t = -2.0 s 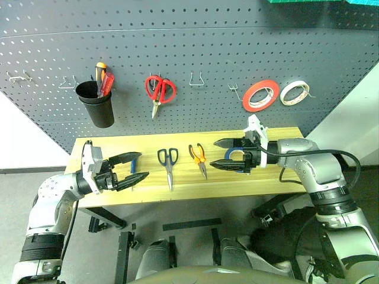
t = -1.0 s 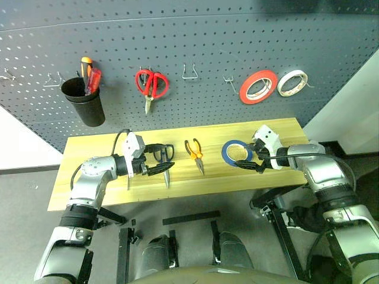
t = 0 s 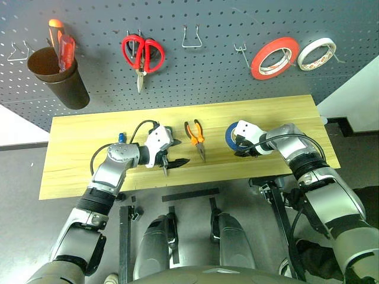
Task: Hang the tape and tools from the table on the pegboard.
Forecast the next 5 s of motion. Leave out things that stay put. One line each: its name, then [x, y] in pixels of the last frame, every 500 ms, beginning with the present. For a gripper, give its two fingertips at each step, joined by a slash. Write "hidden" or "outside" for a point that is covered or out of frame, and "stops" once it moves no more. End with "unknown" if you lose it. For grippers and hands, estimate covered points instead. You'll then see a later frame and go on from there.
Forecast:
blue tape roll: [241, 137] [240, 135] [253, 99] [238, 93] [224, 86] [225, 86] [226, 86] [229, 73] [233, 63] [240, 62] [241, 60]
orange and black pliers: [196, 138] [201, 138] [198, 146] [195, 150] [193, 153] [194, 154] [195, 154] [195, 146] [195, 141] [191, 143] [213, 129]
blue-handled scissors: [163, 146] [168, 144] [165, 153] [164, 157] [162, 160] [163, 161] [164, 161] [163, 154] [162, 149] stops
blue-handled screwdriver: [121, 154] [128, 150] [127, 159] [126, 163] [125, 166] [126, 166] [127, 166] [125, 160] [123, 156] [126, 153] [126, 152]
left gripper: [181, 142]/[190, 160] [174, 143]/[183, 161] [164, 117]/[172, 140] [157, 104]/[168, 127] [152, 94]/[164, 116] [152, 115]/[162, 136] [150, 137]/[159, 156] [151, 142]/[161, 159] [146, 151]/[155, 169] [143, 147]/[155, 164] [139, 139]/[151, 156]
right gripper: [236, 141]/[234, 154] [238, 144]/[234, 150] [248, 112]/[242, 122] [233, 106]/[228, 114] [220, 98]/[216, 104] [215, 118]/[206, 128] [210, 134]/[196, 146] [202, 128]/[191, 139] [194, 130]/[187, 143] [191, 139]/[185, 145] [213, 126]/[208, 132]

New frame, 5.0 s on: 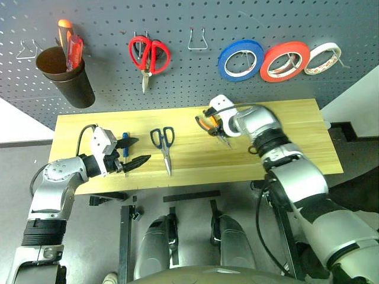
blue tape roll: [241, 60] [236, 73] [229, 82] [226, 86] [226, 86] [224, 86] [226, 86] [241, 64] [249, 50] stops
orange and black pliers: [213, 129] [201, 84] [191, 30] [169, 137] [175, 164] [174, 164] [175, 164] [177, 155] [176, 151] stops
blue-handled scissors: [164, 147] [165, 152] [163, 157] [162, 160] [158, 163] [157, 163] [158, 163] [160, 150] [160, 143] stops
blue-handled screwdriver: [126, 152] [127, 157] [126, 162] [126, 165] [127, 165] [126, 166] [127, 166] [127, 152] [126, 145] stops
left gripper: [139, 139]/[151, 156] [132, 102]/[146, 122] [119, 76]/[136, 96] [120, 80]/[137, 99] [121, 85]/[137, 104] [130, 115]/[143, 135] [133, 143]/[142, 162] [130, 154]/[139, 172] [131, 158]/[142, 176] [131, 162]/[142, 179] [129, 165]/[140, 183]
right gripper: [213, 126]/[208, 132] [203, 91]/[198, 95] [188, 34]/[182, 37] [203, 11]/[175, 18] [211, 21]/[186, 31] [201, 106]/[199, 137] [193, 127]/[197, 154] [181, 141]/[190, 164] [176, 137]/[187, 162] [173, 138]/[183, 160] [172, 139]/[181, 161]

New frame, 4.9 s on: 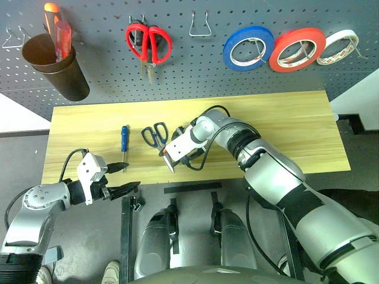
blue tape roll: [249, 49] [251, 49] [252, 49] [256, 53] [260, 57] [250, 67] [228, 80] [213, 82] [214, 82] [215, 82] [217, 83]
orange and black pliers: [175, 151] [176, 151] [177, 151] [183, 136] [189, 122] [204, 99] [214, 33] [197, 22] [187, 33] [177, 43] [180, 59]
blue-handled scissors: [158, 143] [159, 143] [160, 143] [163, 144] [166, 146] [165, 151] [156, 161] [149, 164] stops
blue-handled screwdriver: [124, 145] [125, 144] [126, 144] [129, 144] [131, 144] [131, 150] [124, 163] [116, 168] stops
left gripper: [129, 164]/[140, 182] [127, 168]/[139, 186] [126, 172]/[139, 190] [127, 158]/[139, 177] [129, 144]/[140, 164] [137, 129]/[147, 150] [137, 93]/[148, 114] [136, 85]/[150, 103] [133, 84]/[147, 102] [129, 83]/[144, 100] [127, 89]/[143, 105]
right gripper: [172, 139]/[181, 161] [172, 141]/[180, 160] [172, 144]/[177, 157] [180, 129]/[183, 144] [188, 115]/[188, 132] [205, 95]/[199, 111] [217, 24]/[203, 31] [197, 21]/[185, 23] [188, 28]/[175, 31] [179, 34]/[165, 39] [190, 32]/[165, 42]

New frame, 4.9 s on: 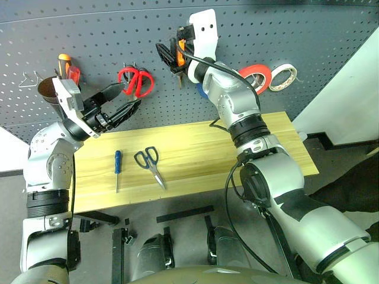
blue tape roll: [215, 82] [225, 85] [233, 86] [237, 81] [241, 76] [240, 74] [237, 73] [237, 72] [237, 77] [236, 86] [234, 89]
orange and black pliers: [178, 59] [188, 59] [198, 60] [201, 54] [203, 47] [200, 44] [196, 43] [195, 43] [198, 49] [201, 59] [199, 63]
blue-handled scissors: [150, 164] [156, 163] [162, 163] [163, 159] [164, 156] [164, 153] [165, 149] [163, 145] [158, 129] [147, 102] [154, 96]
blue-handled screwdriver: [117, 168] [124, 165] [130, 163] [131, 159] [131, 155] [129, 155] [127, 156] [127, 156] [129, 158] [132, 162] [132, 164]
left gripper: [126, 83]/[142, 100] [131, 111]/[148, 126] [150, 140]/[168, 146] [150, 145]/[168, 150] [149, 150]/[168, 154] [152, 152]/[166, 154] [156, 152]/[165, 154] [157, 154]/[162, 155] [153, 143]/[159, 146] [145, 118]/[151, 121] [151, 112]/[157, 115]
right gripper: [181, 37]/[156, 44] [223, 12]/[198, 33] [211, 111]/[207, 134] [211, 117]/[210, 140] [211, 124]/[212, 146] [215, 121]/[215, 144] [219, 115]/[219, 138] [221, 106]/[221, 131] [222, 87]/[221, 113] [226, 73]/[222, 98] [227, 69]/[222, 93]

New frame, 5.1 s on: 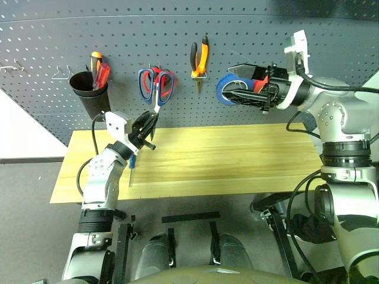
blue tape roll: [234, 89] [229, 89] [225, 88] [225, 89] [231, 90] [237, 91] [238, 82] [240, 73] [243, 71] [246, 72] [243, 81]
orange and black pliers: [199, 63] [191, 63] [188, 64] [188, 65] [195, 66] [203, 66] [201, 55] [201, 44] [203, 40] [208, 42] [209, 52]
blue-handled scissors: [156, 96] [158, 92] [151, 89] [151, 97] [157, 97] [162, 97] [160, 88] [156, 80] [158, 77] [162, 78] [166, 85]
blue-handled screwdriver: [132, 164] [127, 166] [126, 167] [126, 168] [130, 166] [134, 164] [132, 159] [129, 155] [127, 146] [128, 125] [95, 62]
left gripper: [153, 111]/[159, 114] [158, 104]/[163, 107] [153, 101]/[158, 104] [140, 100]/[155, 105] [125, 122]/[141, 125] [110, 145]/[128, 145] [115, 145]/[130, 147] [119, 145]/[131, 147] [123, 137]/[130, 139] [126, 116]/[133, 119] [90, 45]/[98, 48]
right gripper: [227, 69]/[222, 92] [231, 73]/[223, 98] [233, 75]/[226, 101] [232, 78]/[223, 103] [217, 96]/[211, 119] [202, 114]/[198, 134] [195, 117]/[192, 138] [192, 120]/[189, 142] [194, 114]/[191, 136] [202, 95]/[199, 119] [209, 62]/[204, 87]

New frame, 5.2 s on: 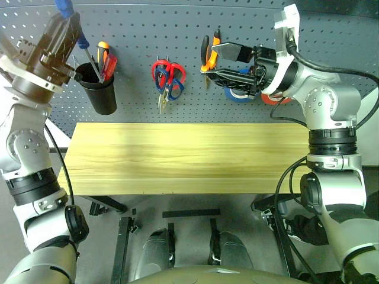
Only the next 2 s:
blue tape roll: [242, 85] [234, 87] [231, 88] stops
orange and black pliers: [210, 57] [201, 60] [195, 62] [195, 65] [197, 67]
blue-handled scissors: [168, 89] [160, 91] [157, 93] [157, 95] [159, 96]
blue-handled screwdriver: [79, 33] [72, 32] [75, 48] [82, 72] [88, 86]
left gripper: [71, 11]/[79, 14] [69, 14]/[76, 17] [81, 41]/[90, 49] [103, 74]/[114, 92] [126, 109]/[137, 133]
right gripper: [211, 47]/[205, 72] [214, 48]/[207, 75] [220, 62]/[213, 88] [225, 81]/[220, 105] [227, 104]/[222, 126]

